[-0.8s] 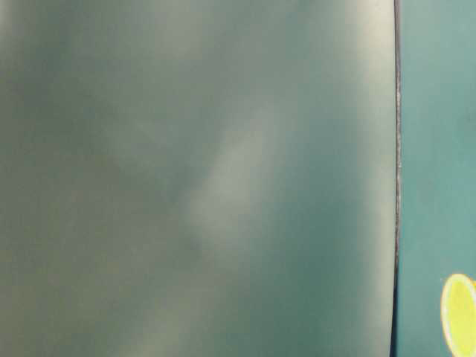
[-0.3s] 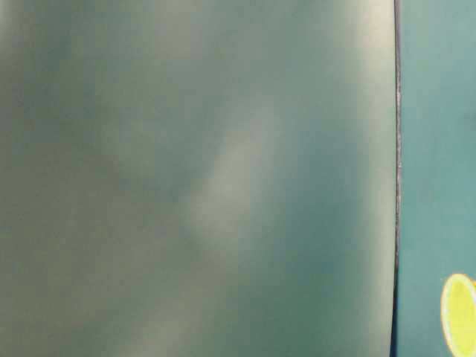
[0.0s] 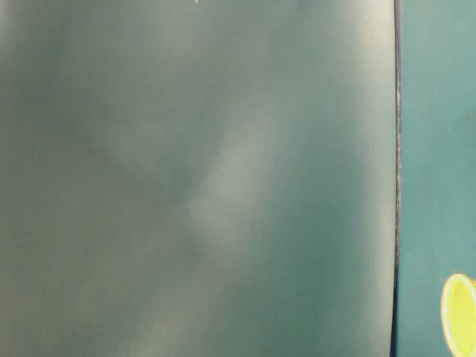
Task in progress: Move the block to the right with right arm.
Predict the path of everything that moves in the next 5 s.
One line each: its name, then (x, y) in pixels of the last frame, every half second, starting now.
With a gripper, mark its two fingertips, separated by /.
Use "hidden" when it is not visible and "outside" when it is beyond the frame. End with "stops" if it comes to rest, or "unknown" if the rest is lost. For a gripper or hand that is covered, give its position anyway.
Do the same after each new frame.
black robot gripper: outside (323, 83)/(331, 74) (453, 91)/(473, 86) (461, 94)/(474, 86) (469, 97)/(475, 87) (475, 99)/(475, 89) (474, 101)/(475, 94) (472, 103)/(475, 99) (474, 82)/(475, 75) (475, 65)/(475, 57) (465, 61)/(467, 54)

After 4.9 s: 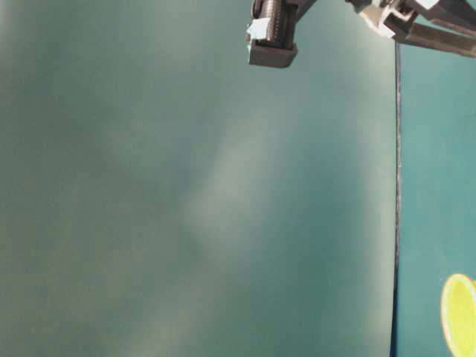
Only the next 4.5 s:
black robot gripper: (475, 64)/(475, 57) (419, 50)/(427, 43) (384, 42)/(396, 34) outside outside outside outside outside outside outside

